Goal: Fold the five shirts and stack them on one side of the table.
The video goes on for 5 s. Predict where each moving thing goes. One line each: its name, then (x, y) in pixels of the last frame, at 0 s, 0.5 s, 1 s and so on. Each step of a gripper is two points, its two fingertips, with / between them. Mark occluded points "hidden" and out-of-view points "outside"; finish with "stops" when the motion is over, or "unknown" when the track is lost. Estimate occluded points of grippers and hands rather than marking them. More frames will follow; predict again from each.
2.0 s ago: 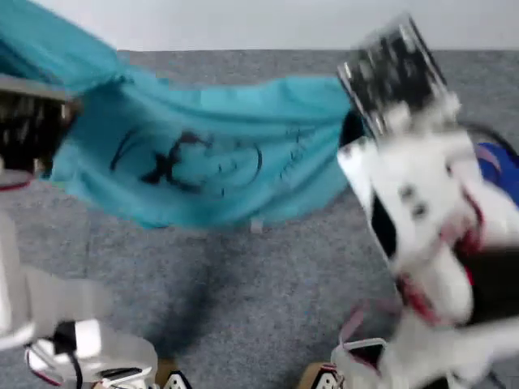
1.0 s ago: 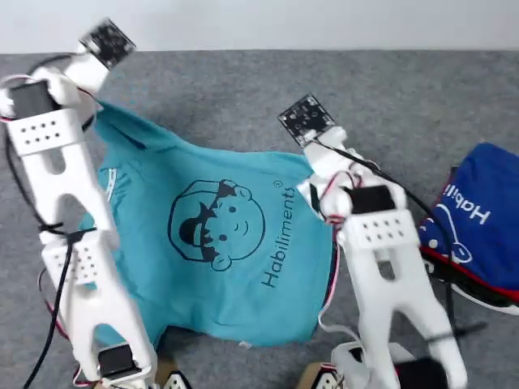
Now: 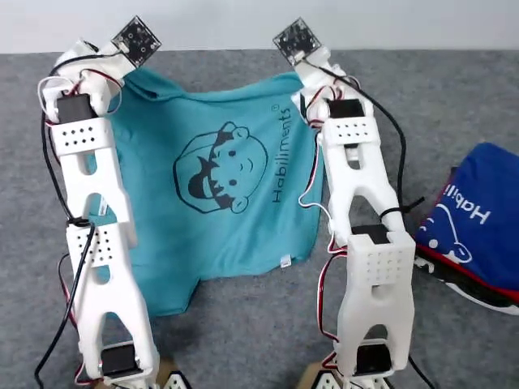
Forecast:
teal printed T-shirt: (195, 186) (191, 188) (191, 204) (189, 216) (187, 209) (186, 197) (187, 192) (195, 207) stops
left gripper: (111, 79)/(116, 83) (92, 77)/(96, 81) (81, 102)/(86, 106) (73, 137)/(76, 144) (61, 130)/(65, 137) (49, 111)/(54, 117) (36, 97)/(45, 105) (31, 113)/(49, 130) (57, 171)/(69, 190) (83, 229)/(89, 251) (104, 279)/(108, 302)
right gripper: (303, 90)/(310, 86) (277, 96)/(284, 92) (283, 122)/(289, 118) (288, 143)/(294, 139) (291, 134)/(297, 130) (294, 117)/(301, 113) (294, 104)/(305, 98) (290, 110)/(312, 99) (303, 135)/(325, 124) (316, 159)/(338, 150) (326, 180)/(349, 172)

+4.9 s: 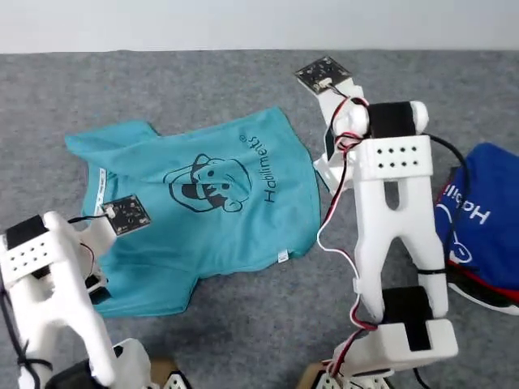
teal printed T-shirt: (195, 207) (195, 207) (193, 203) (190, 197) (190, 195) (189, 192) (189, 190) (189, 190) (189, 190) (187, 190) (177, 155)
left gripper: (104, 276)/(105, 300) (105, 291)/(111, 308) (100, 285)/(102, 294) (91, 260)/(88, 269) (89, 255)/(86, 264) (87, 249)/(84, 259) (86, 246)/(83, 255) (86, 246)/(83, 255) (86, 246)/(83, 255) (84, 241)/(81, 250) (41, 152)/(42, 160)
right gripper: (326, 178)/(349, 170) (326, 186)/(350, 178) (314, 213)/(334, 210) (296, 246)/(310, 249) (294, 232)/(308, 235) (292, 218)/(305, 221) (290, 213)/(303, 216) (290, 221)/(302, 225) (290, 230)/(302, 235) (290, 234)/(299, 238) (295, 162)/(302, 159)

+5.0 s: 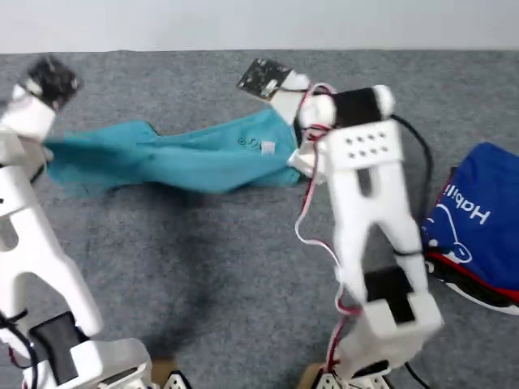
teal printed T-shirt: (177, 155) (166, 130) (71, 208) (64, 212) (116, 200) (167, 209) (177, 211) (177, 211) (177, 210) (180, 206) (188, 184)
left gripper: (41, 152)/(42, 160) (0, 53)/(4, 60) outside (16, 4)/(32, 15) (44, 55)/(57, 64) (90, 139)/(97, 146) (102, 159)/(107, 166) (104, 164)/(109, 171) (105, 165)/(109, 172) (98, 155)/(103, 162) (60, 103)/(67, 111)
right gripper: (295, 162)/(302, 159) (361, 130)/(369, 124) (430, 144)/(441, 140) (450, 163)/(462, 159) (385, 198)/(400, 197) (287, 241)/(306, 243) (251, 253)/(271, 256) (231, 257)/(250, 260) (232, 260)/(245, 263) (248, 239)/(258, 240) (313, 162)/(322, 158)

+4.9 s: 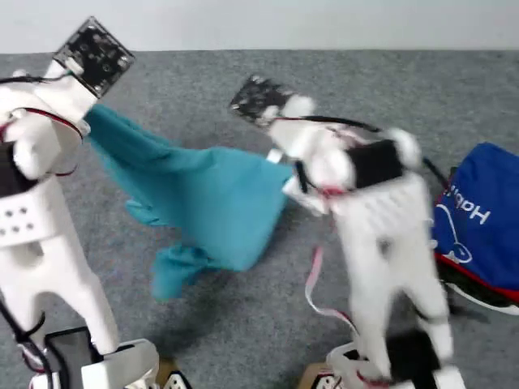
teal printed T-shirt: (193, 194) (170, 142) (191, 203) (178, 239) (199, 227) (219, 215) (219, 183) (215, 174) (209, 196) (204, 217) (203, 222)
left gripper: (73, 118)/(79, 124) (8, 45)/(18, 59) outside outside outside (99, 86)/(106, 97) (106, 44)/(113, 56) (113, 37)/(120, 47) (122, 102)/(126, 110) (119, 172)/(119, 181) (103, 218)/(102, 228)
right gripper: (292, 176)/(300, 172) (399, 108)/(411, 103) (465, 169)/(481, 141) (454, 233)/(470, 209) (410, 195)/(422, 180) (365, 157)/(374, 150) (360, 113)/(369, 107) (345, 101)/(353, 96) (329, 141)/(336, 137) (324, 189)/(331, 190) (318, 221)/(326, 225)

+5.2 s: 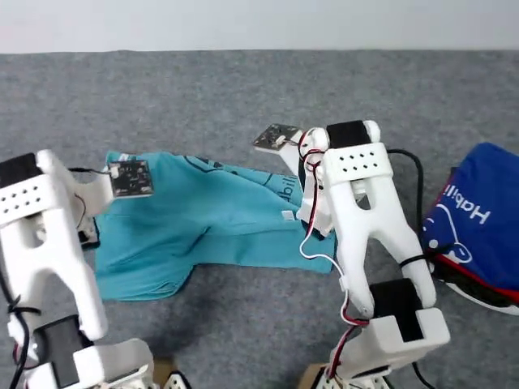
left gripper: (95, 234)/(95, 245) (98, 245)/(99, 256) (99, 248)/(101, 260) (97, 241)/(99, 253) (97, 241)/(99, 253) (101, 246)/(103, 258) (102, 246)/(105, 258) (105, 245)/(108, 257) (115, 248)/(118, 261) (149, 237)/(149, 250) (152, 230)/(152, 243)
right gripper: (314, 232)/(322, 236) (315, 239)/(325, 244) (315, 232)/(328, 236) (313, 203)/(331, 201) (311, 205)/(327, 202) (313, 199)/(322, 198) (326, 184)/(334, 183) (331, 172)/(339, 171) (335, 152)/(354, 152) (362, 169)/(381, 171) (383, 186)/(401, 190)

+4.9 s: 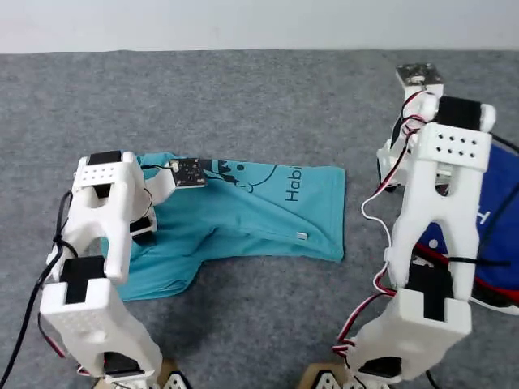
left gripper: (152, 229)/(152, 241) (152, 237)/(152, 248) (136, 245)/(137, 255) (129, 245)/(129, 258) (111, 218)/(111, 233) (54, 204)/(65, 214) outside outside outside outside outside
right gripper: (383, 186)/(401, 190) (383, 186)/(401, 190) (383, 186)/(401, 190) (381, 185)/(399, 189) (360, 185)/(378, 187) (286, 198)/(304, 195) (183, 265)/(200, 254) (141, 289)/(157, 274) (139, 284)/(155, 269) (139, 283)/(155, 267) (144, 295)/(161, 280)

